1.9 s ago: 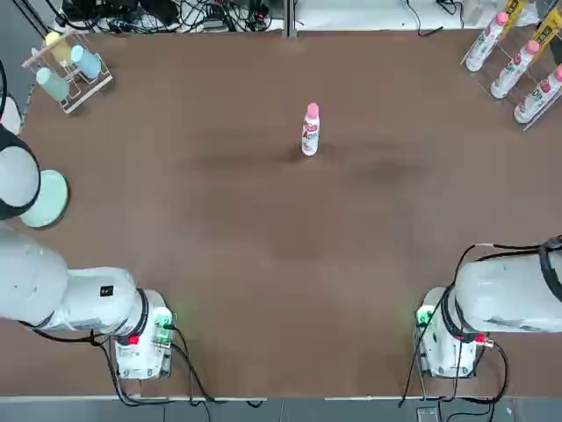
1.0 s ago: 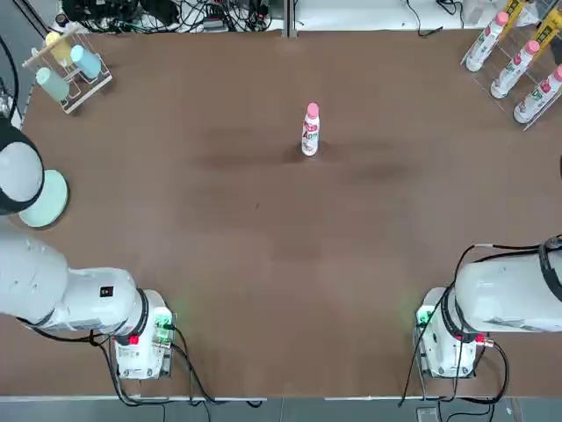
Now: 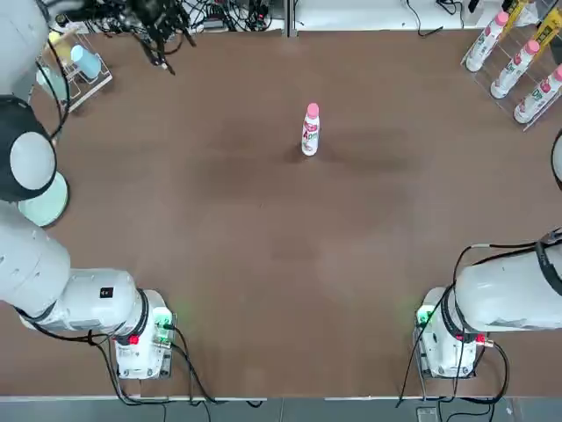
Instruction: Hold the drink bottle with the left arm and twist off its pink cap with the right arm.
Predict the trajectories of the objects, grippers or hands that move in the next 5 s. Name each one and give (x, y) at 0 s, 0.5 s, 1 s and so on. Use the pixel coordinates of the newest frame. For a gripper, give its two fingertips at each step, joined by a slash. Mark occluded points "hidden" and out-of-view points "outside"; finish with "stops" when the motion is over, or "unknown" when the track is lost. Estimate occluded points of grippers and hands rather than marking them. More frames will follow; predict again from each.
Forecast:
left gripper: (174, 74)/(195, 46) (219, 96)/(231, 66) (246, 110)/(252, 80) (265, 123)/(267, 92) (279, 140)/(280, 110) (286, 147)/(286, 117) (291, 147)/(291, 117) (293, 149)/(294, 117) (294, 150)/(297, 118) (295, 152)/(300, 121) (298, 154)/(303, 123)
right gripper: (471, 12)/(499, 14) outside (481, 11)/(508, 12) (480, 14)/(506, 15) (477, 18)/(504, 19) (475, 21)/(502, 22) (474, 23)/(501, 23) (473, 24)/(500, 25) (472, 25)/(500, 25) (472, 25)/(500, 25) (467, 26)/(495, 26)

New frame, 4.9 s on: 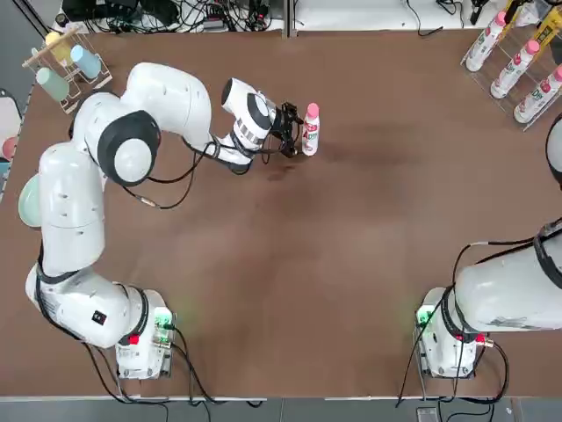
left gripper: (298, 153)/(303, 122) (300, 156)/(304, 126) (305, 152)/(307, 124) (308, 149)/(310, 123) (310, 149)/(311, 122) stops
right gripper: (472, 25)/(500, 25) (443, 30)/(474, 26) (407, 42)/(435, 40) (373, 55)/(399, 54) (346, 68)/(372, 68) (330, 80)/(354, 83) (314, 92)/(337, 98) (307, 100)/(328, 106) (307, 105)/(325, 110) stops

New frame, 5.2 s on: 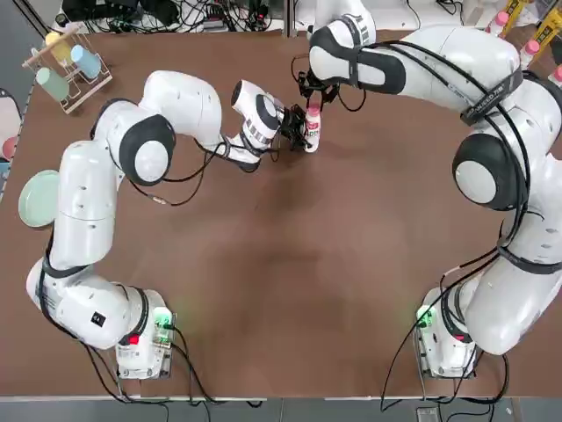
right gripper: (307, 107)/(321, 112) (306, 109)/(320, 110) (305, 110)/(319, 109) (305, 112)/(319, 107) (306, 112)/(319, 106) (304, 116)/(321, 103) (305, 110)/(326, 100) (308, 100)/(332, 97) (307, 101)/(331, 101) (305, 104)/(327, 107) (302, 107)/(323, 112)

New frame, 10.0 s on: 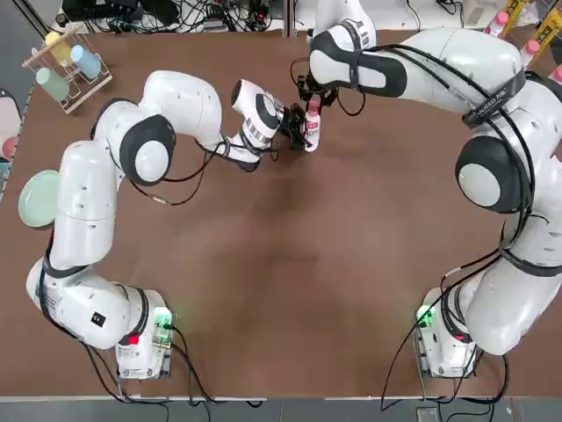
pink bottle cap: (313, 107) (313, 107) (313, 107) (313, 106) (313, 106) (313, 106) (313, 106) (313, 106) (313, 106) (313, 104) (319, 96)
right gripper: (306, 110)/(320, 113) (307, 111)/(320, 113) (308, 113)/(320, 110) (308, 114)/(319, 107) (309, 114)/(319, 105) (309, 115)/(318, 104) (310, 115)/(318, 103) (310, 115)/(318, 103) (310, 115)/(318, 103) (310, 113)/(318, 101) (313, 103)/(324, 93)

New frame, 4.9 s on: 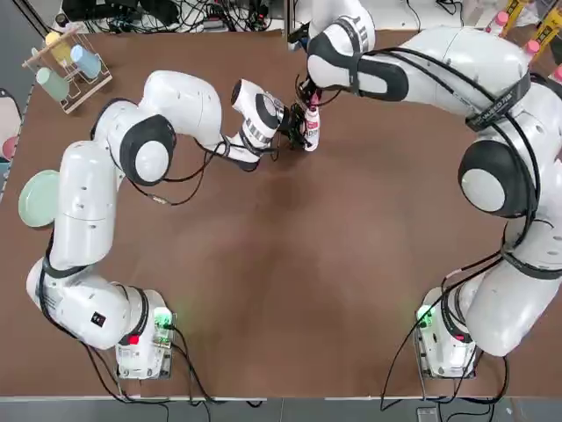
pink bottle cap: (313, 99) (340, 83) (365, 73) (382, 89) (379, 113) stops
left gripper: (311, 145)/(311, 124) (311, 145)/(311, 124) (311, 145)/(311, 124) (311, 145)/(311, 124) (311, 146)/(311, 122) (311, 146)/(311, 120) (311, 145)/(311, 117) (309, 145)/(309, 115) (296, 139)/(300, 111) (277, 131)/(287, 106) (257, 122)/(274, 101)
right gripper: (308, 106)/(319, 96) (335, 89)/(346, 80) (359, 78)/(371, 71) (377, 92)/(388, 86) (375, 116)/(386, 110) (373, 121)/(386, 113) (391, 91)/(411, 86) (419, 54)/(445, 52) outside outside outside

